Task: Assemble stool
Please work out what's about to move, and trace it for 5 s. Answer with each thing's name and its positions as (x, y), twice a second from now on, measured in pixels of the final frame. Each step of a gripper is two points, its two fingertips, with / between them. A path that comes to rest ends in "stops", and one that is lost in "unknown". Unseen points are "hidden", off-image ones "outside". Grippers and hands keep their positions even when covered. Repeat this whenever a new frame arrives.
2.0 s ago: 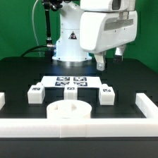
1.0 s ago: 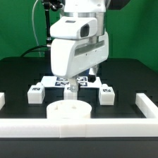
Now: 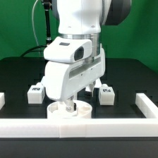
round white stool seat: (70, 112) (70, 112) (68, 112) (66, 113) (73, 112) (94, 113) (112, 112) (116, 112) (118, 112) stops
gripper: (72, 110)/(86, 99) (71, 111)/(85, 101) (73, 110)/(80, 104) (76, 107)/(77, 107) (77, 107)/(77, 107) (104, 106)/(105, 105) (119, 106)/(119, 105) (125, 106)/(126, 105) (122, 109)/(128, 102) (118, 98)/(128, 89) (109, 93)/(121, 86)

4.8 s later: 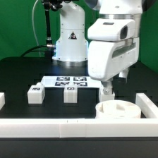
white tagged stool leg: (107, 95) (107, 95) (107, 95) (107, 95) (107, 95) (107, 95) (107, 95) hidden hidden hidden (110, 83)
gripper: (110, 93)/(121, 85) (105, 94)/(122, 87) (99, 94)/(123, 90) (96, 94)/(123, 93) (91, 94)/(117, 95) (90, 91)/(116, 92) (94, 90)/(119, 90) (93, 93)/(118, 92) (97, 98)/(121, 98) (102, 98)/(115, 98) (102, 80)/(116, 80)

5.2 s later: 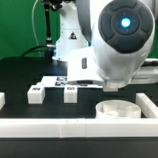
white tagged stool leg: (110, 83) (114, 79) (121, 76) (128, 78) (136, 81) (139, 83) (139, 83) (136, 87) (135, 89) (136, 92) (134, 93)
gripper: (103, 83)/(116, 83) (106, 82)/(120, 81) (113, 73)/(129, 72) (123, 73)/(139, 72) (130, 73)/(146, 71) (131, 73)/(147, 72) (130, 73)/(146, 71) (128, 77)/(143, 76) (127, 78)/(142, 77) (127, 82)/(142, 80) (127, 82)/(142, 81)

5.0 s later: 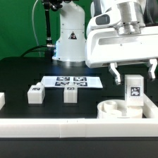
round white stool seat: (120, 112) (120, 112) (120, 112) (120, 112) (120, 112) (120, 112) (120, 112) (120, 112) (121, 112) (124, 112) (126, 111)
white tagged stool leg: (134, 93) (136, 93) (136, 93) (136, 93) (136, 93) (136, 93) (136, 93) (136, 93) (136, 93) (139, 93) (143, 93)
gripper: (127, 82)/(142, 81) (120, 78)/(149, 76) (121, 75)/(150, 73) (121, 80)/(151, 76) (122, 79)/(152, 76) (127, 78)/(157, 77) (122, 82)/(152, 82) (123, 85)/(149, 84) (128, 85)/(144, 85) (131, 85)/(146, 85) (138, 84)/(148, 86)

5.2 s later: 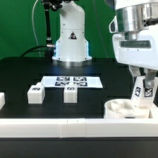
gripper: (139, 84)/(147, 86) (141, 84)/(147, 87) (142, 75)/outside (140, 76)/outside (138, 78)/outside (136, 79)/outside (136, 79)/outside (139, 79)/(154, 74) (142, 79)/(149, 74) (144, 82)/(141, 77) (146, 86)/(138, 81)

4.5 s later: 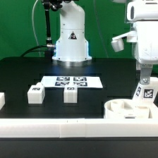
white tagged stool leg: (146, 94) (146, 94) (146, 94) (145, 94) (145, 94) (144, 95) (144, 95) (141, 95) (140, 95) stops
gripper: (144, 82)/(141, 77) (146, 86)/(138, 81) (146, 87)/(142, 84) (144, 87)/(141, 84) (142, 87)/(143, 84) (138, 88)/(146, 86) (136, 88)/(150, 87) (134, 87)/(150, 87) (135, 87)/(148, 87) (139, 86)/(148, 87) (142, 86)/(147, 87)

